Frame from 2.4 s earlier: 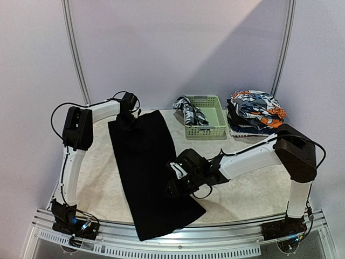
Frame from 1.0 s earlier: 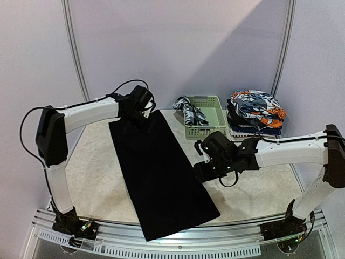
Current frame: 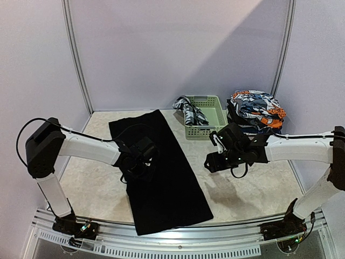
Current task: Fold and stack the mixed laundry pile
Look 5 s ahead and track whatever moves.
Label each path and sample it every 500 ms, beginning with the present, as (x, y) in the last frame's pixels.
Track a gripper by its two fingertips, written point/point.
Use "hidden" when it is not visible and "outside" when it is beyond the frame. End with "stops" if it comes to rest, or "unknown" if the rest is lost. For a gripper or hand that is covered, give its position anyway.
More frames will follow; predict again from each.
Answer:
black t-shirt: (158, 175) (153, 174) (149, 173) (149, 173) (149, 173) (149, 173) (149, 173) (151, 172) (154, 169) (151, 159) (149, 154)
robot's left gripper: (145, 175)/(152, 177) (134, 175)/(142, 177) (118, 177)/(139, 183) (111, 190)/(128, 195) (111, 197)/(125, 202) (113, 217)/(124, 222) (117, 224)/(124, 227) (132, 223)/(132, 223) (146, 212)/(147, 212) (139, 194)/(139, 194) (127, 175)/(127, 175)
robot's right gripper: (205, 165)/(217, 162) (200, 171)/(211, 168) (193, 205)/(202, 202) (188, 221)/(195, 218) (190, 223)/(191, 223) (193, 221)/(194, 221) (193, 220)/(194, 220) (198, 218)/(198, 217) (206, 193)/(206, 193) (204, 170)/(205, 170) (190, 148)/(190, 148)

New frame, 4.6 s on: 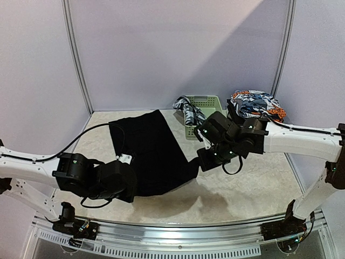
robot's left gripper: (136, 187)/(136, 187) (122, 171)/(122, 171) (122, 161)/(122, 161) (121, 161)/(121, 161) (122, 163)/(122, 163) (111, 162)/(126, 162) (123, 150)/(135, 152) (149, 159)/(155, 161) (151, 160)/(156, 162) (150, 156)/(155, 158) (145, 148)/(150, 150)
robot's right gripper: (200, 163)/(200, 163) (186, 143)/(187, 143) (181, 136)/(182, 136) (177, 136)/(178, 136) (176, 138)/(176, 138) (169, 137)/(178, 135) (174, 138)/(184, 135) (176, 157)/(176, 157) (177, 163)/(177, 163) (179, 166)/(179, 166) (179, 166)/(179, 166)

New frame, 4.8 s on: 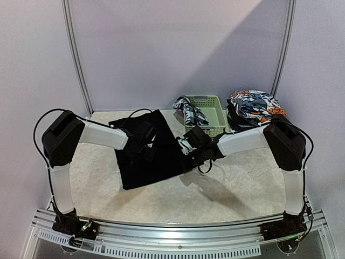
robot's left gripper: (146, 153)/(151, 155) (137, 140)/(141, 141) (124, 135)/(133, 137) (127, 152)/(134, 154) (127, 159)/(133, 160) (120, 153)/(127, 155) (118, 154)/(130, 158) (127, 175)/(133, 177) (131, 182)/(137, 183) (127, 190)/(134, 192) (117, 189)/(128, 194)
robot's right gripper: (180, 166)/(180, 166) (179, 166)/(180, 166) (180, 166)/(180, 166) (178, 164)/(179, 163) (182, 168)/(182, 167) (181, 167)/(182, 167) (182, 167)/(183, 167) (184, 163)/(185, 163) (186, 166)/(187, 166) (189, 174)/(190, 174) (191, 177)/(198, 175)

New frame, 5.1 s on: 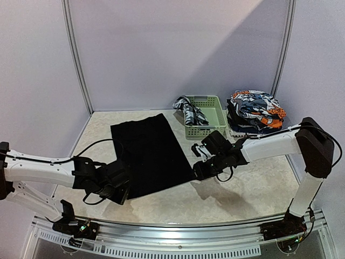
black t-shirt: (150, 156) (150, 156) (150, 156) (151, 157) (153, 159) (156, 162) (157, 158) (157, 153) (156, 148) (155, 145) (154, 142)
robot's left gripper: (116, 192)/(127, 197) (117, 198)/(128, 203) (122, 198)/(130, 201) (131, 199)/(131, 199) (135, 202)/(135, 202) (141, 205)/(142, 205) (142, 189)/(142, 189) (131, 169)/(132, 169) (123, 153)/(123, 153) (119, 145)/(119, 145) (115, 141)/(115, 141)
robot's right gripper: (191, 177)/(198, 175) (192, 180)/(198, 178) (191, 179)/(195, 178) (192, 179)/(193, 179) (197, 181)/(197, 181) (206, 180)/(206, 180) (205, 151)/(206, 151) (197, 125)/(198, 125) (186, 114)/(186, 114) (179, 110)/(179, 110) (173, 108)/(173, 108)

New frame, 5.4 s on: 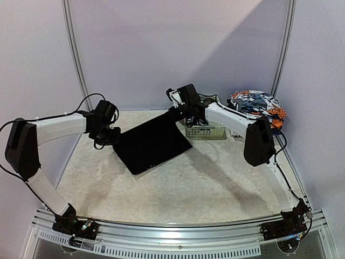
black t-shirt: (153, 142) (153, 142) (151, 144) (149, 142) (149, 143) (149, 143) (150, 146) (157, 157) (160, 163) stops
robot's left gripper: (115, 142)/(116, 142) (116, 143)/(116, 143) (116, 141)/(116, 141) (100, 132)/(115, 130) (127, 140)/(132, 140) (136, 157)/(139, 157) (137, 159)/(139, 160) (136, 173)/(138, 173) (122, 175)/(125, 176) (124, 175)/(127, 176) (123, 179)/(125, 180)
robot's right gripper: (171, 113)/(172, 113) (170, 114)/(171, 114) (167, 113)/(177, 109) (170, 121)/(179, 117) (171, 129)/(174, 127) (173, 144)/(176, 143) (178, 150)/(181, 149) (184, 168)/(187, 167) (186, 181)/(191, 178) (181, 151)/(187, 150) (186, 147)/(191, 147)

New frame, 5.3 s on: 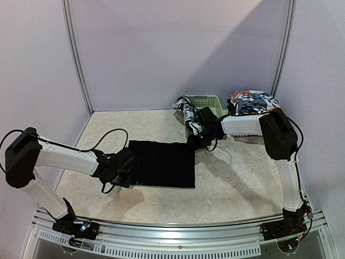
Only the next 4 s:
robot's left gripper: (122, 178)/(125, 179) (123, 152)/(141, 159) (166, 152)/(177, 172) (187, 170)/(189, 188) (190, 173)/(191, 189) (191, 181)/(191, 181) (190, 175)/(190, 175) stops
robot's right gripper: (187, 149)/(192, 148) (187, 140)/(196, 138) (206, 152)/(224, 150) (221, 156)/(240, 157) (224, 156)/(242, 158) (222, 156)/(240, 159) (206, 156)/(220, 164) (189, 154)/(200, 165) (185, 150)/(194, 162)

